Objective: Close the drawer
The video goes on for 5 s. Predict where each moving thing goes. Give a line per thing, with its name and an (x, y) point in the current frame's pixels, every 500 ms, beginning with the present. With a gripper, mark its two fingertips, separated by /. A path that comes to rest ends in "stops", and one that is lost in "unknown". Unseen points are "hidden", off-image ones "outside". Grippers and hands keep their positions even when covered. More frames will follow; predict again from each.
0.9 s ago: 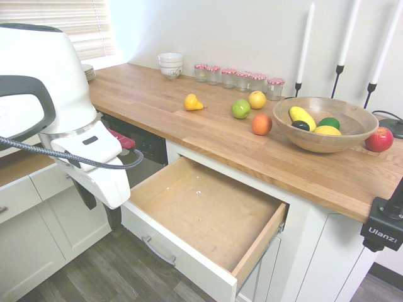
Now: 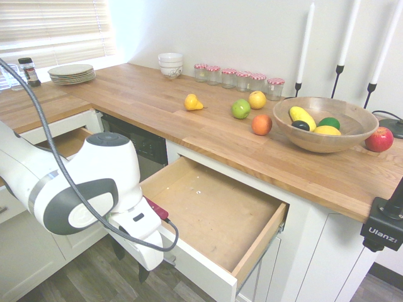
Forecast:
white wooden drawer with metal handle: (203, 224) (203, 224) (203, 224) (203, 224) (203, 224) (205, 222) (212, 217) (222, 206) (229, 197) (231, 195) (232, 192)
gripper: (141, 274)/(121, 254) (156, 285)/(138, 267) (162, 281)/(143, 263) (159, 277)/(144, 264) (156, 273)/(149, 266) (158, 262)/(158, 262) (167, 248)/(167, 248) (187, 225)/(187, 225) (208, 208)/(208, 208) (208, 201)/(208, 201) (211, 191)/(211, 191)

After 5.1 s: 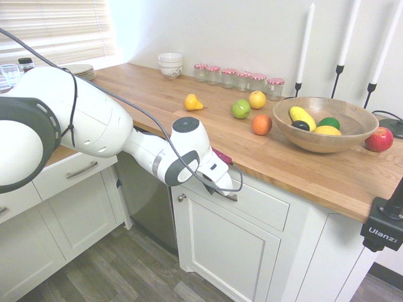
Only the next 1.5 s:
gripper: (211, 191)/(211, 191) (194, 211)/(194, 211) (178, 211)/(178, 211) (138, 237)/(138, 237)

